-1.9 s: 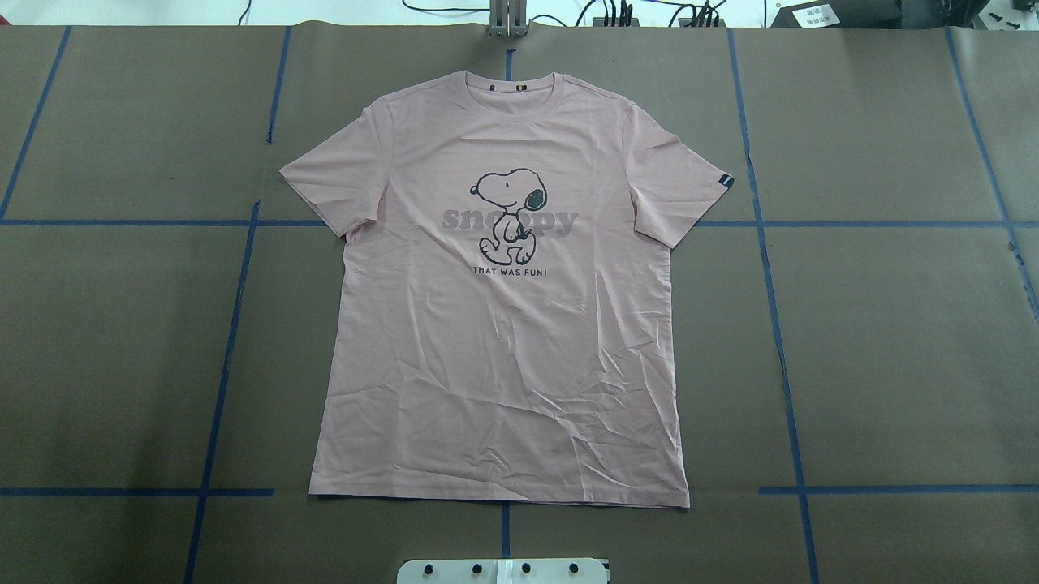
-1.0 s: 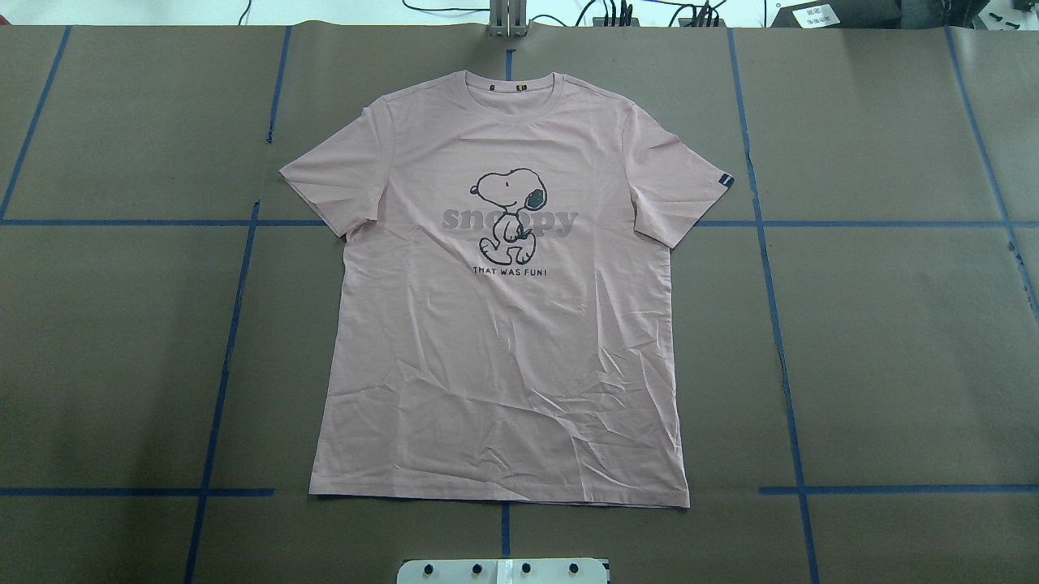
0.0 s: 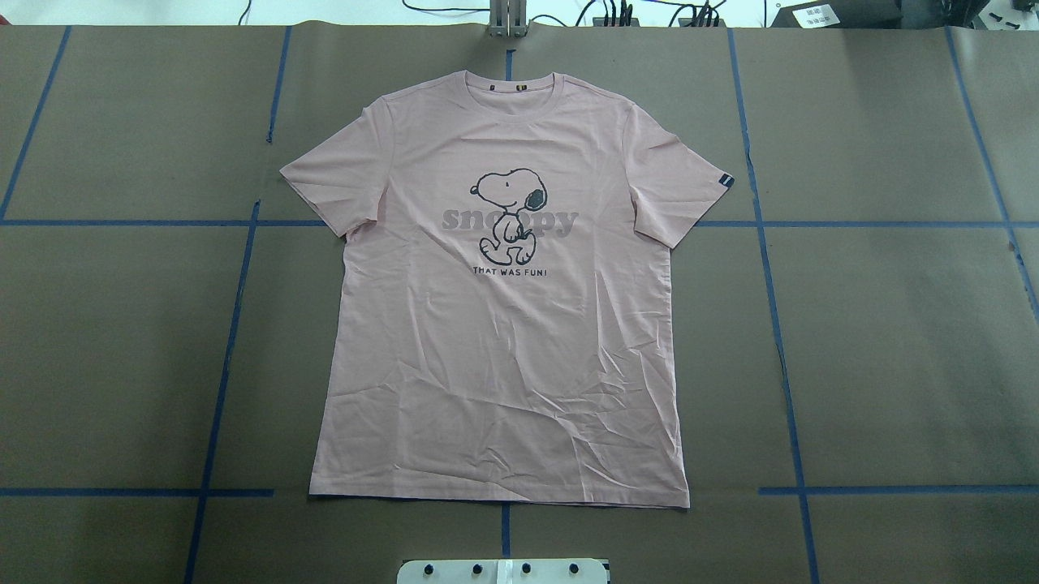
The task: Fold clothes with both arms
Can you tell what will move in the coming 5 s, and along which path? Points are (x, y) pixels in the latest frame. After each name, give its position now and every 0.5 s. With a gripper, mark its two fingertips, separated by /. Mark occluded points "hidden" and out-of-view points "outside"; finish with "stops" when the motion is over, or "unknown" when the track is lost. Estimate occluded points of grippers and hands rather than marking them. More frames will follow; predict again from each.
robot's right gripper: outside (888, 98)/(948, 99) (750, 117)/(801, 118) (718, 157)/(754, 156) (718, 170)/(749, 169) (716, 175)/(746, 174) (704, 177)/(733, 176) (703, 178)/(731, 177) (711, 177)/(725, 176) (696, 160)/(698, 160) (626, 141)/(628, 141)

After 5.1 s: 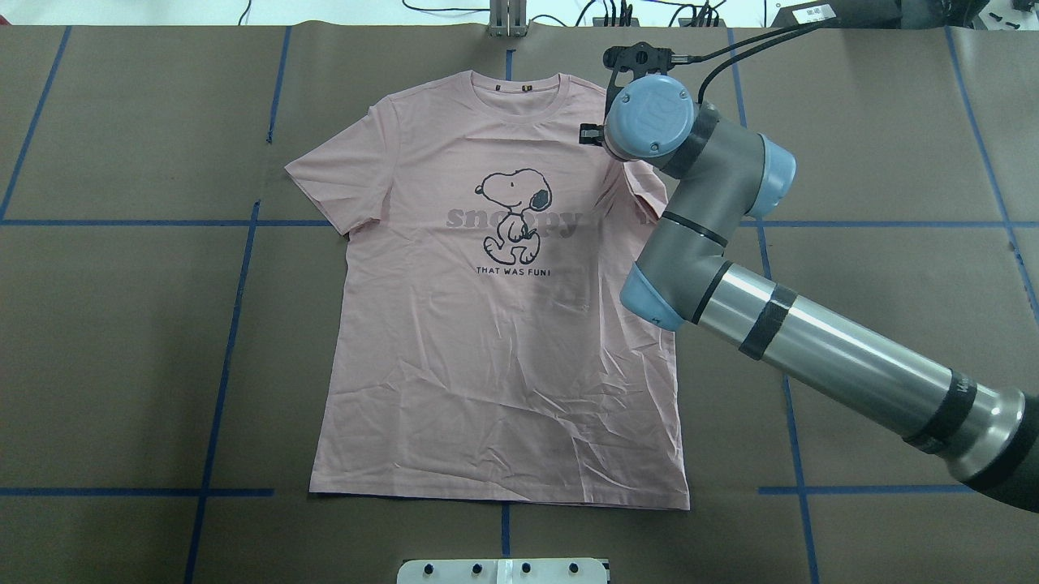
robot's left gripper: outside outside outside outside (109, 109)/(154, 119) (233, 142)/(268, 142) (276, 167)/(305, 168) (283, 175)/(308, 176) (296, 173)/(306, 173) (313, 164)/(313, 164) (366, 157)/(367, 157)
robot's right gripper: (619, 143)/(621, 143) (595, 149)/(599, 149) (560, 133)/(604, 136) (641, 99)/(703, 93) (816, 110)/(876, 94) (848, 117)/(907, 100) stops

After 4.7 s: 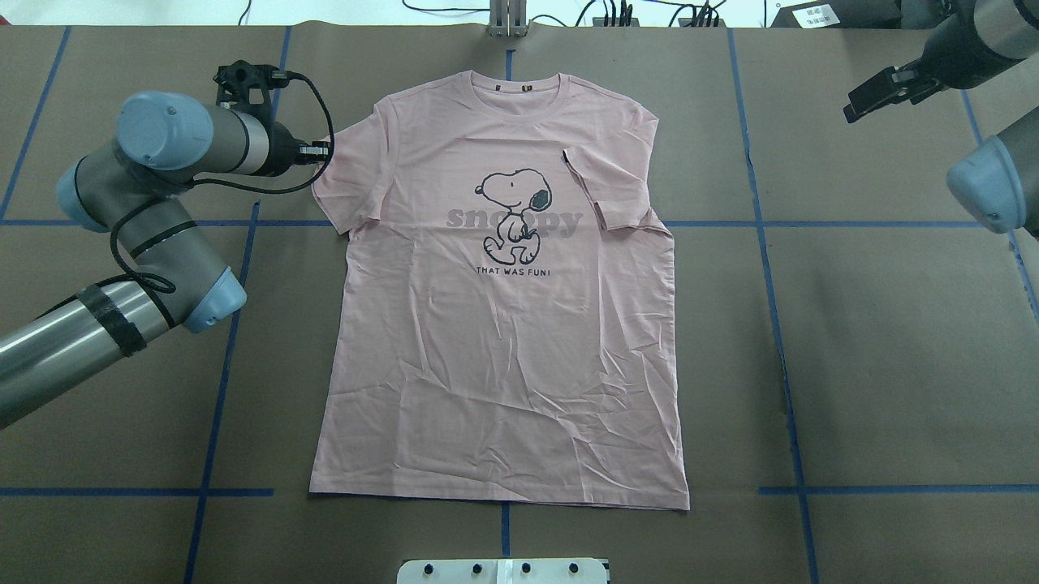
robot's left gripper: (322, 158)/(322, 158) (397, 163)/(398, 163) (427, 170)/(434, 169) (394, 171)/(447, 171) (350, 227)/(410, 229) (348, 357)/(409, 360) (315, 450)/(369, 448) (308, 464)/(343, 463) (312, 467)/(337, 466) (315, 475)/(339, 474) (319, 481)/(338, 481)
robot's right gripper: (848, 117)/(907, 99) (848, 117)/(907, 100) (847, 117)/(906, 100) (812, 126)/(873, 117) (731, 226)/(797, 230) (683, 385)/(753, 389) (664, 462)/(734, 467) stops

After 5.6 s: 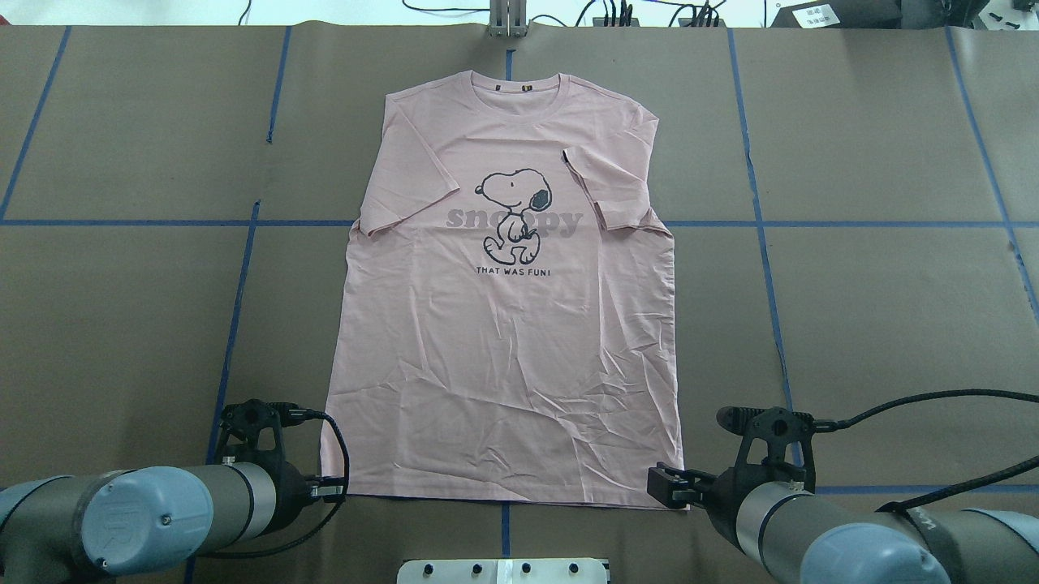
pink Snoopy T-shirt: (507, 298) (507, 298) (507, 298) (507, 298) (507, 298) (507, 298) (510, 302) (511, 375) (507, 346) (503, 302) (504, 273)
robot's left gripper: (330, 482)/(331, 482) (334, 483)/(335, 483) (335, 484)/(337, 484) (336, 484)/(337, 484) (336, 484)/(337, 484) (337, 484)/(338, 484) (338, 488)/(340, 488) (296, 512)/(297, 513) (289, 397)/(291, 397) (288, 224)/(290, 224) (326, 175)/(327, 175)
robot's right gripper: (660, 470)/(728, 475) (666, 479)/(713, 484) (656, 478)/(698, 483) (658, 479)/(693, 484) (660, 480)/(692, 484) (674, 482)/(674, 482) (678, 482)/(678, 482) (733, 511)/(733, 511) (736, 437)/(736, 437) (705, 256)/(705, 256) (668, 179)/(668, 179)

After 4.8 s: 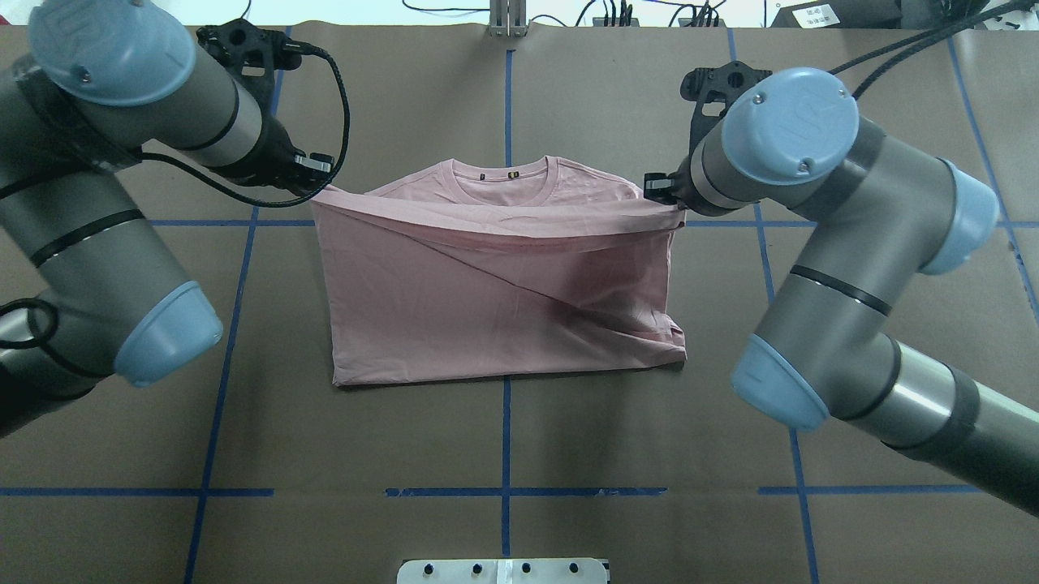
robot's left gripper: (306, 188)/(307, 188) (338, 166)/(340, 166) (339, 173)/(340, 173) (323, 166)/(360, 172) (277, 214)/(334, 223) (301, 313)/(338, 313) (317, 344)/(345, 343) (327, 355)/(349, 355) (332, 365)/(353, 366) (347, 369)/(347, 369) (322, 328)/(322, 328)
robot's right gripper: (682, 201)/(682, 201) (653, 162)/(653, 162) (643, 168)/(644, 168) (626, 165)/(660, 164) (653, 158)/(710, 152) (659, 160)/(717, 154) stops

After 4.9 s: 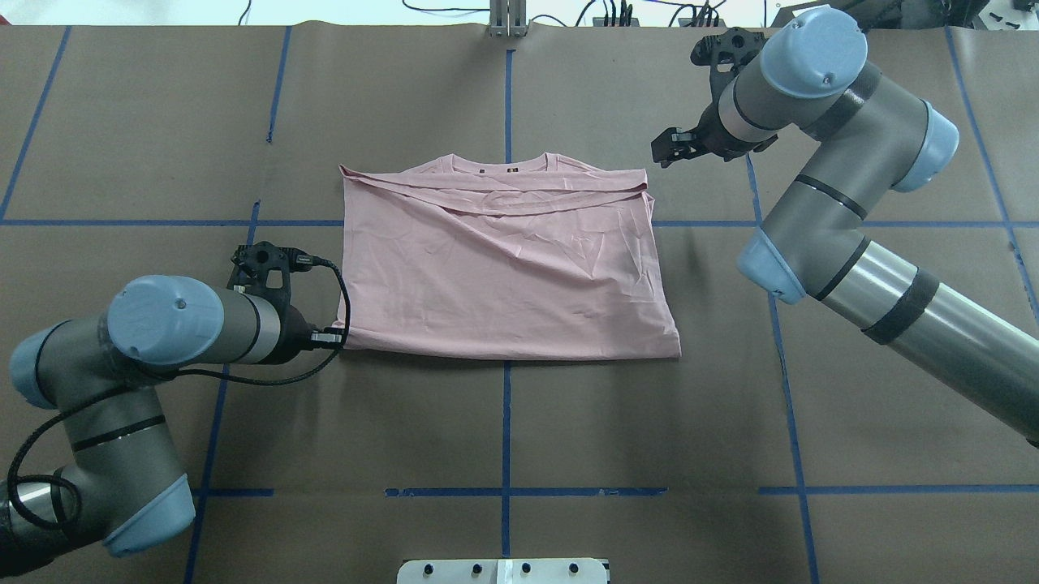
pink Snoopy T-shirt: (505, 263) (455, 242) (430, 226) (408, 211) (396, 203) (396, 203) (396, 203) (396, 203) (396, 203) (415, 214) (471, 250)
robot's left gripper: (329, 338)/(329, 338) (259, 232)/(259, 232) (263, 106)/(263, 106) (240, 88)/(262, 96) (224, 81)/(276, 99) stops
robot's right gripper: (664, 163)/(721, 157) (664, 164)/(721, 158) (653, 163)/(711, 160) (611, 169)/(668, 170) (522, 180)/(554, 186) (510, 206)/(533, 209) (513, 215)/(533, 217) (515, 221)/(526, 222) (519, 222)/(519, 222) (539, 236)/(540, 236) (594, 312)/(594, 312)

